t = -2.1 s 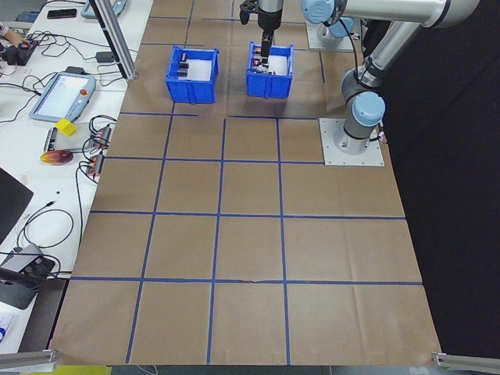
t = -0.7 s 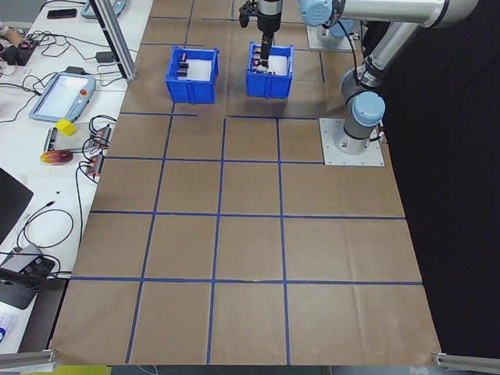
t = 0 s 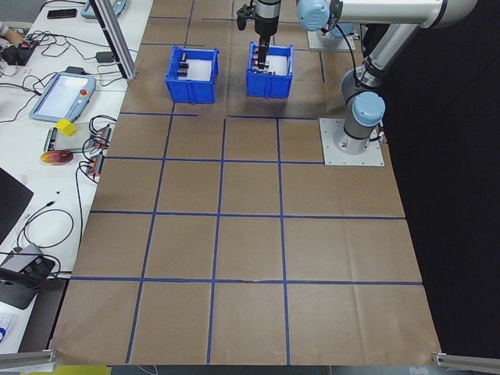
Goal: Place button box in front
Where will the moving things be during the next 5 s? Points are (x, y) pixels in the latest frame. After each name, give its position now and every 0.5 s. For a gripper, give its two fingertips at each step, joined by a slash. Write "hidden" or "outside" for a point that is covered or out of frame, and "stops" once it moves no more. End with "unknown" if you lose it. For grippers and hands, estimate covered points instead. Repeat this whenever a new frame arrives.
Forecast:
blue bin with push buttons: (270, 71) (270, 71) (270, 71) (270, 71) (270, 71) (270, 71) (270, 71) (270, 71) (269, 70) (266, 68) (244, 60)
blue bin with dark cylinders: (192, 75) (192, 75) (192, 75) (192, 75) (192, 75) (192, 75) (190, 71) (183, 55) (179, 35) (180, 9) (189, 2)
left gripper: outside outside outside (199, 31)/(220, 34) (203, 46)/(219, 48) (206, 61)/(219, 62) (207, 67)/(217, 67) (201, 49)/(208, 49) (198, 29)/(203, 29) (198, 3)/(203, 3) outside
right gripper: (261, 63)/(261, 69) (269, 60)/(276, 66) (276, 58)/(292, 63) (284, 55)/(307, 60) (282, 57)/(304, 62) (279, 60)/(300, 64) (279, 62)/(297, 65) (283, 65)/(294, 67) (286, 66)/(291, 67) (284, 62)/(289, 63) (264, 53)/(268, 53)

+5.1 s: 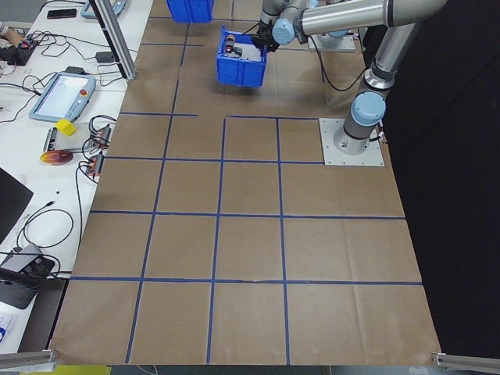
blue bin with push buttons: (241, 59) (203, 61) (190, 64) (191, 68) stops
blue bin with dark cylinders: (191, 2) hidden hidden hidden hidden (232, 11) (240, 23) (247, 34) (252, 41) (257, 48) (261, 54)
left gripper: outside outside outside outside outside outside outside (264, 28)/(269, 28) (270, 35)/(275, 35) (275, 41)/(280, 41) (280, 48)/(284, 48)
right gripper: (261, 52)/(266, 52) (222, 54)/(227, 55) (206, 57)/(214, 58) (204, 60)/(216, 61) (212, 47)/(228, 51) (226, 30)/(245, 39) (248, 42)/(257, 48) (267, 52)/(267, 57) stops

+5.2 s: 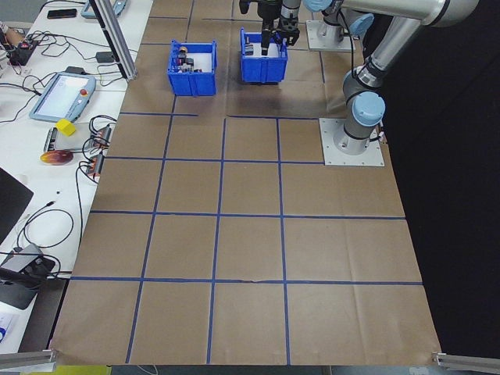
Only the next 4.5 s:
left gripper: (281, 50)/(286, 50) (277, 50)/(287, 51) (273, 50)/(287, 52) (270, 50)/(287, 52) outside outside outside outside outside outside

